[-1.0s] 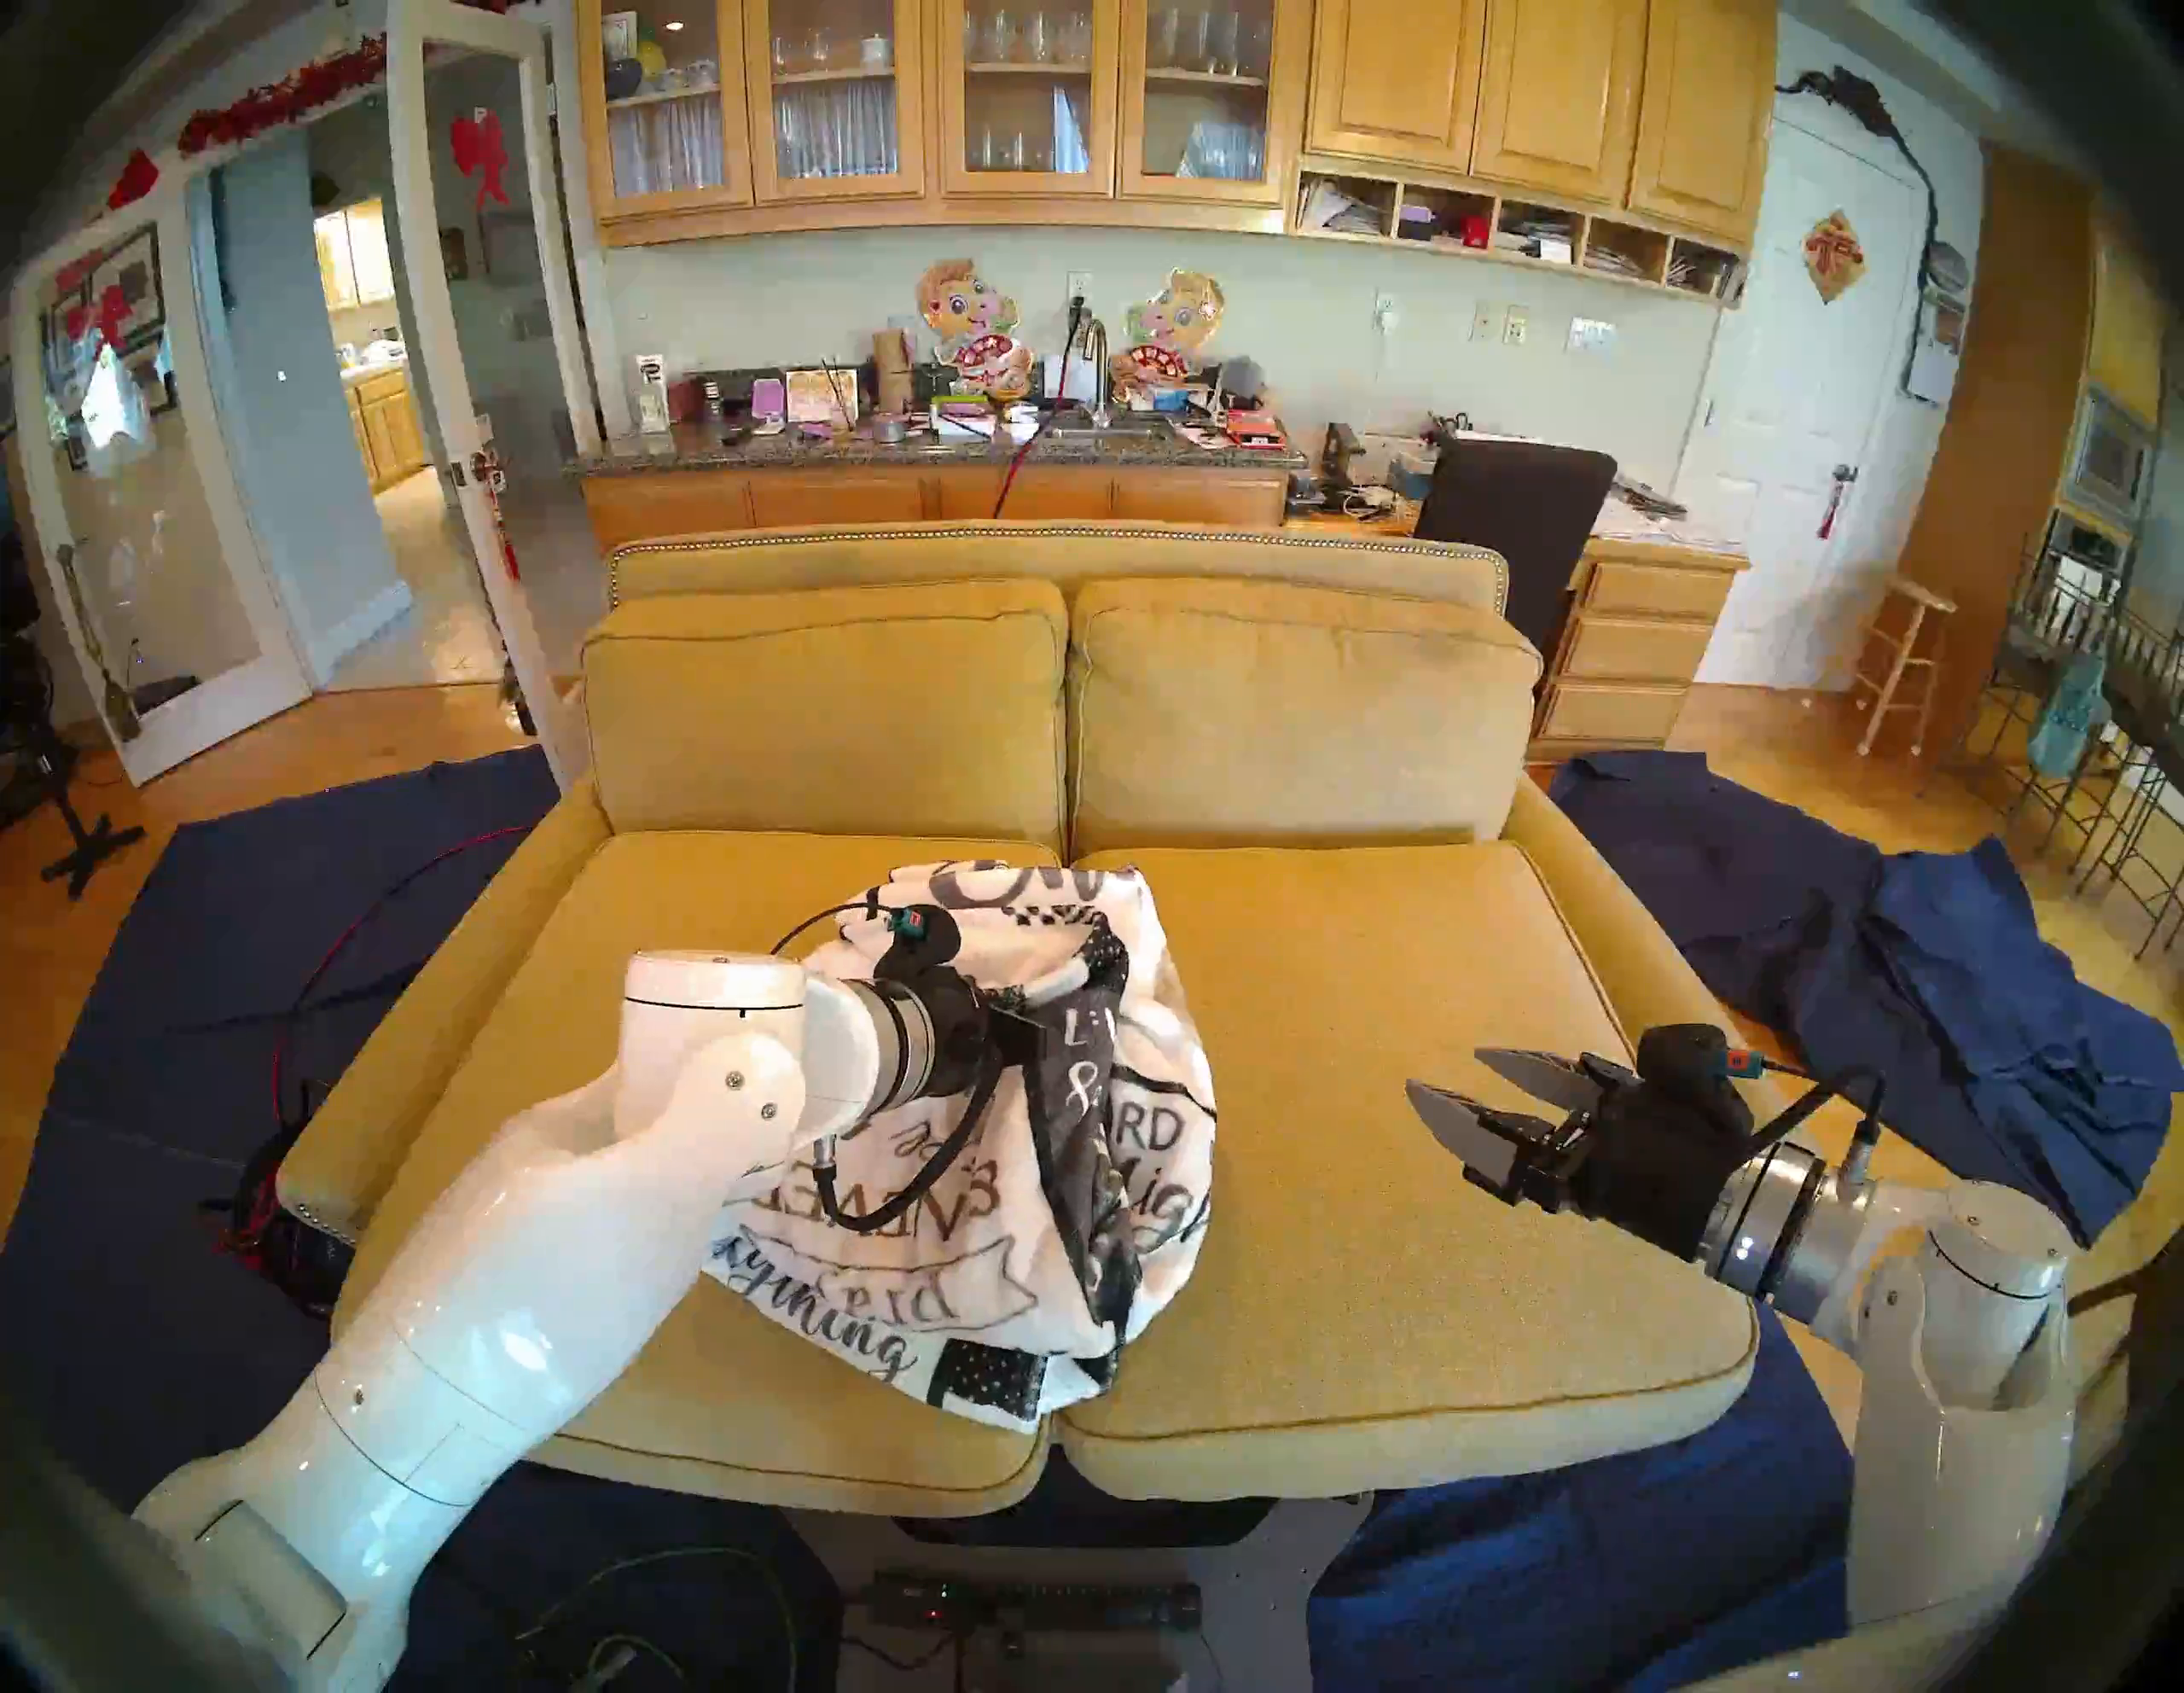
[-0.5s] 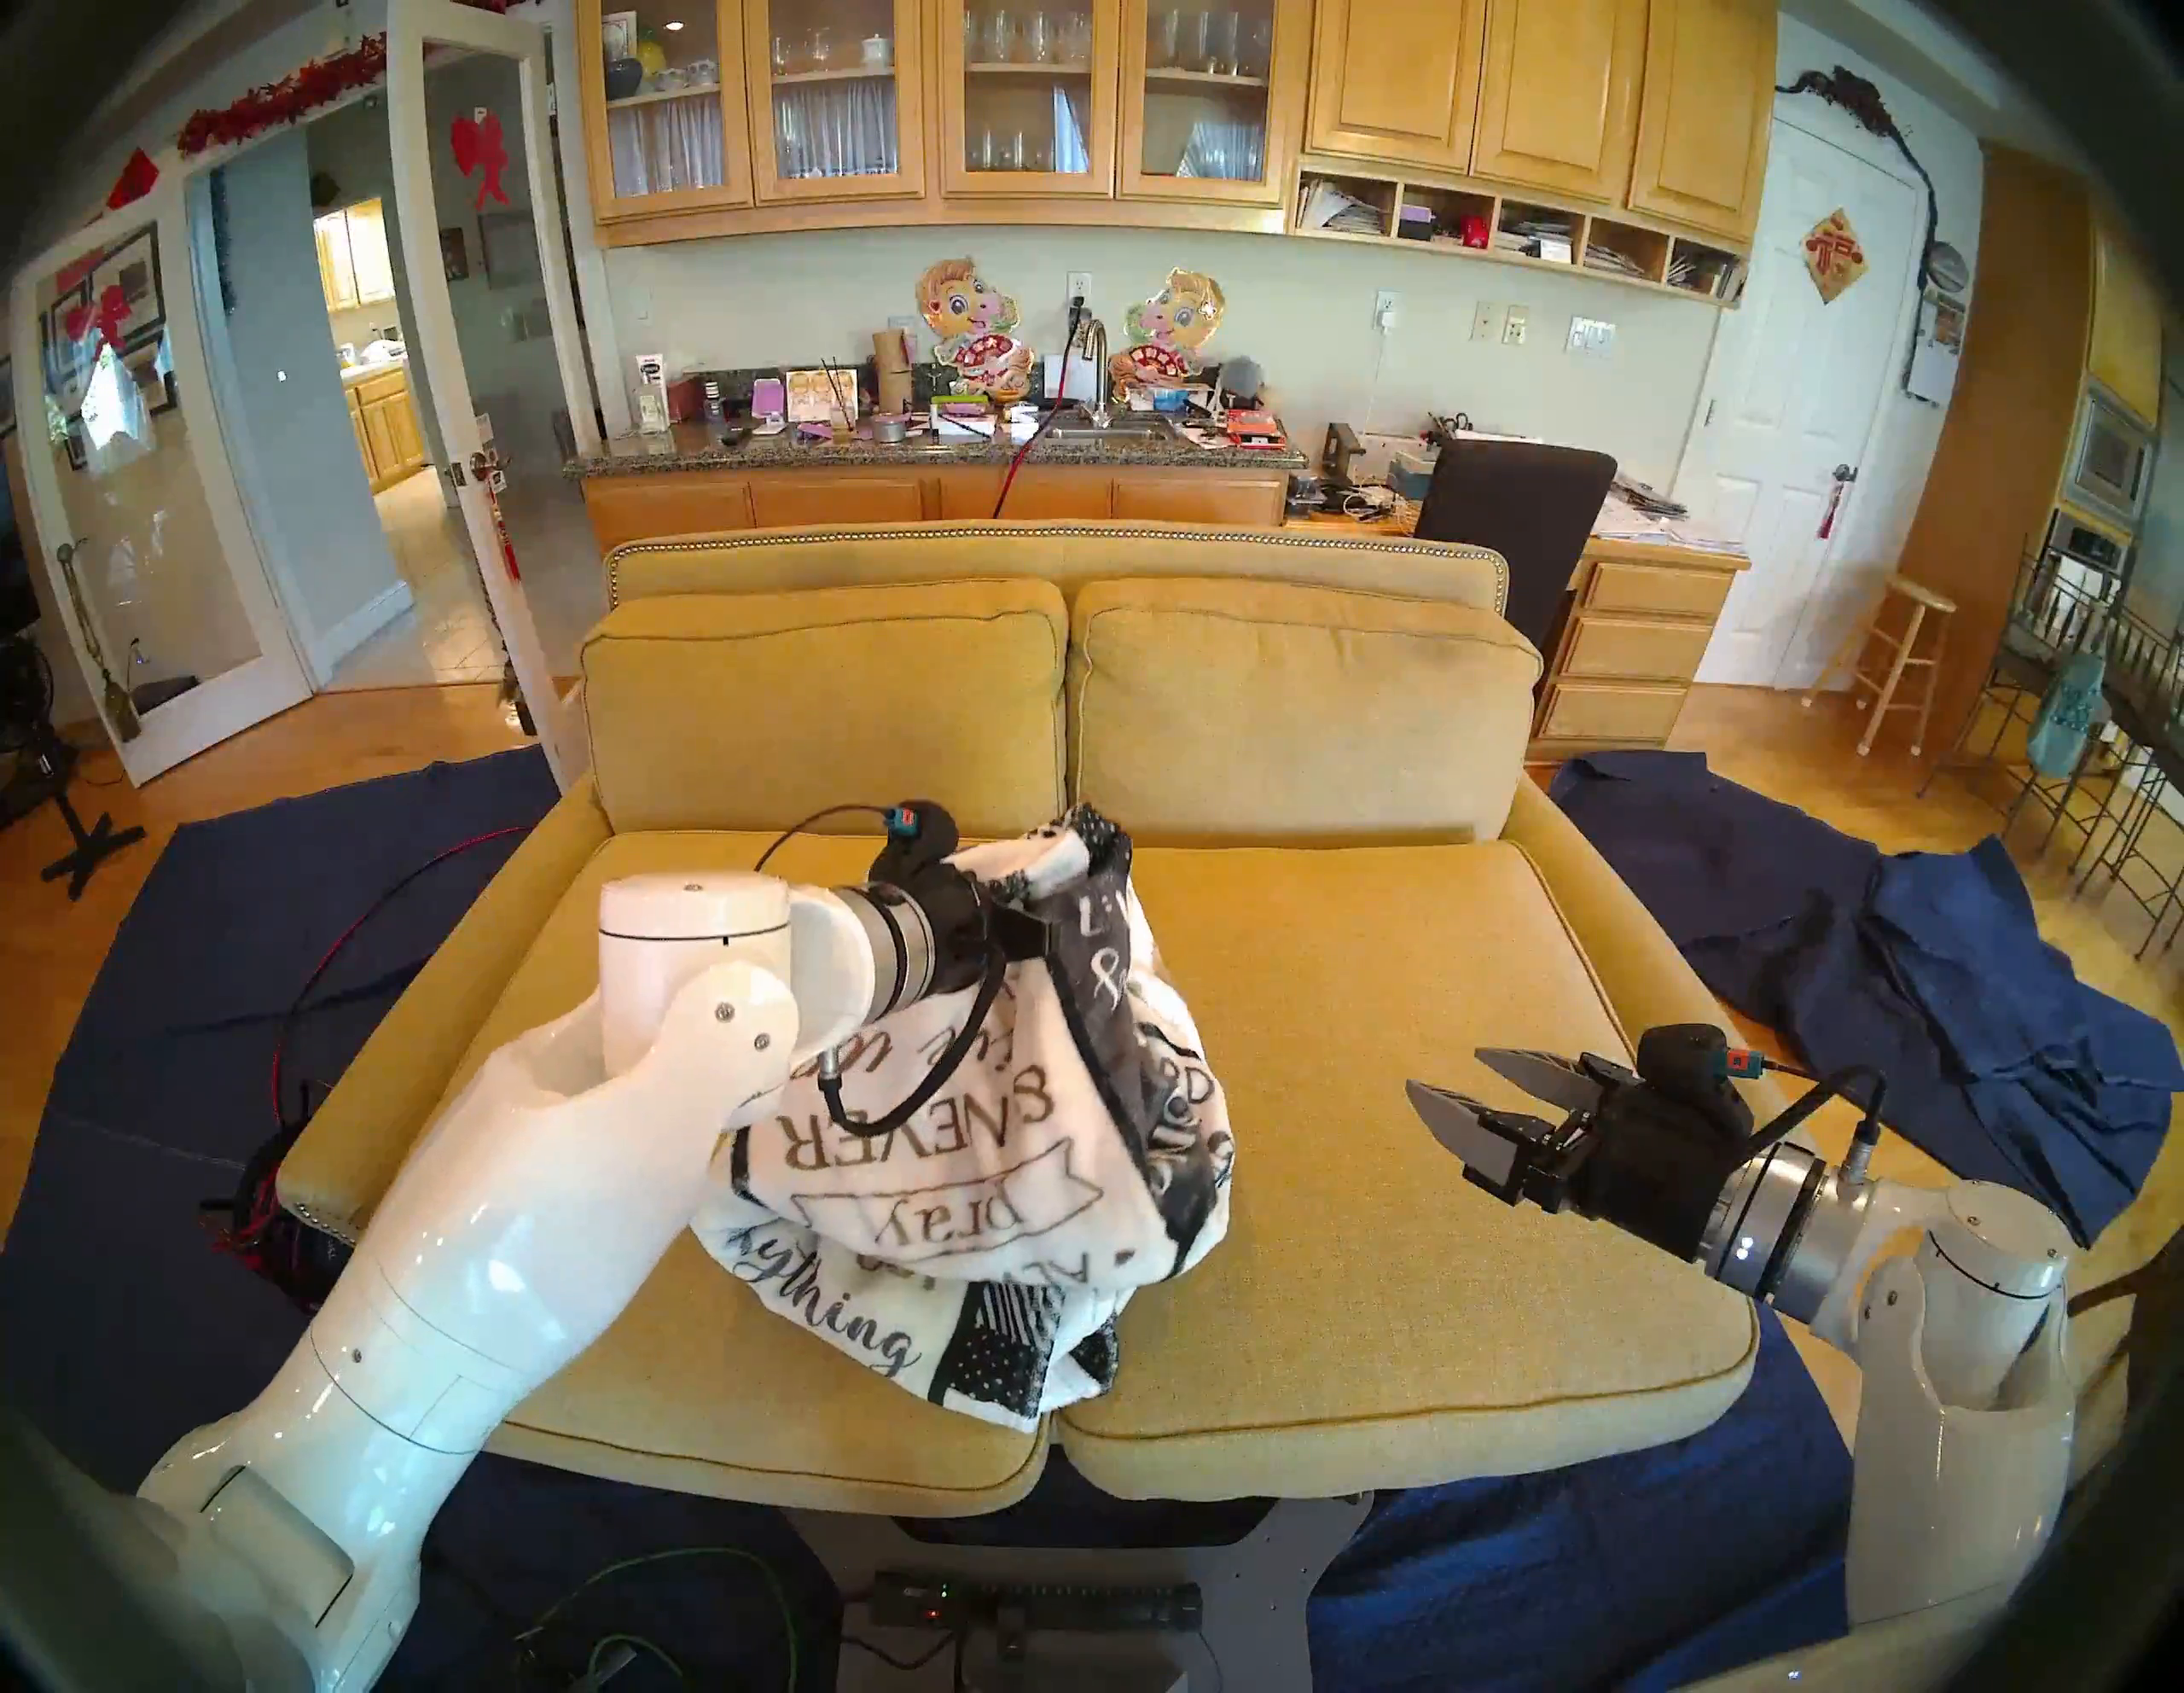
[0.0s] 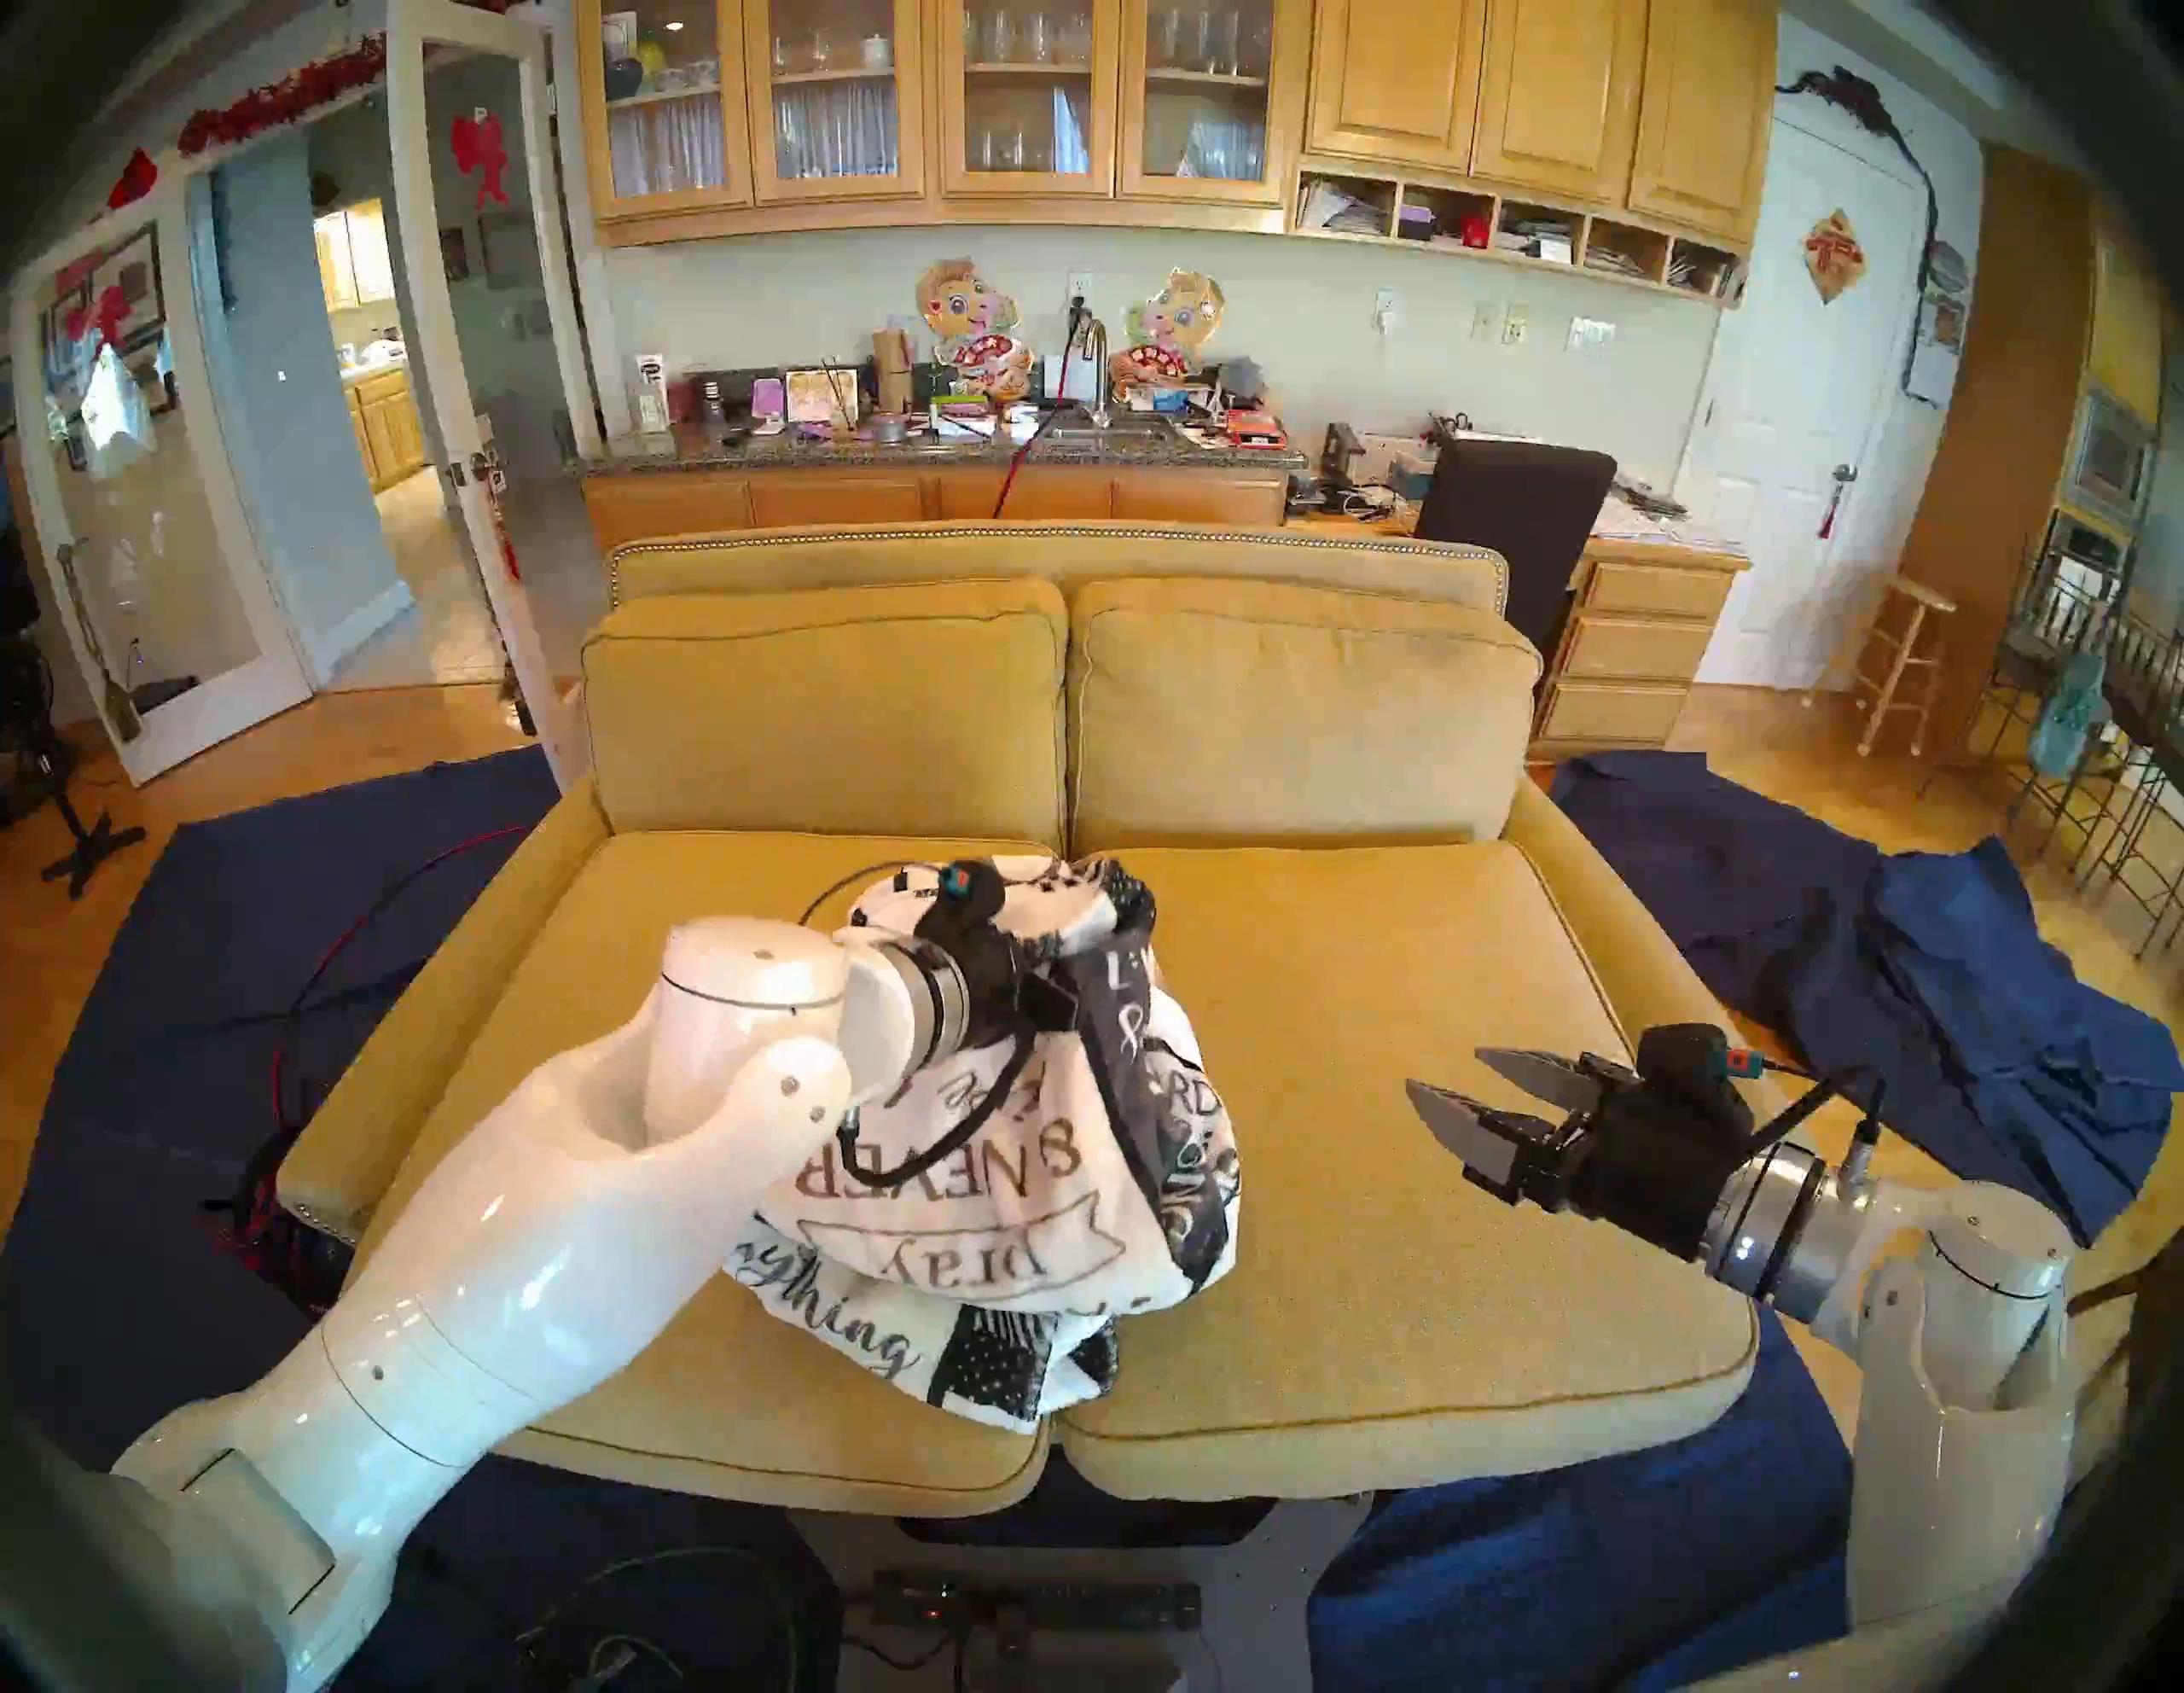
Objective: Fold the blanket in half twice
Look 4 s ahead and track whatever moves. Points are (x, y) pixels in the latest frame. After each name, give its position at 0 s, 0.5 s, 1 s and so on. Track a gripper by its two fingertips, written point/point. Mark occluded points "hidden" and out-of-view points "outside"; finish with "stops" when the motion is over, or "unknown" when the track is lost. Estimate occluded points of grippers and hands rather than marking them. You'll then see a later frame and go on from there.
robot's left gripper: (1012, 978)/(1026, 983) (985, 1055)/(992, 1058) (945, 1005)/(1029, 1032) (895, 908)/(985, 927) (800, 968)/(887, 988) (652, 958)/(738, 968) (509, 958)/(594, 954) (500, 965)/(579, 965) (483, 966)/(558, 986)

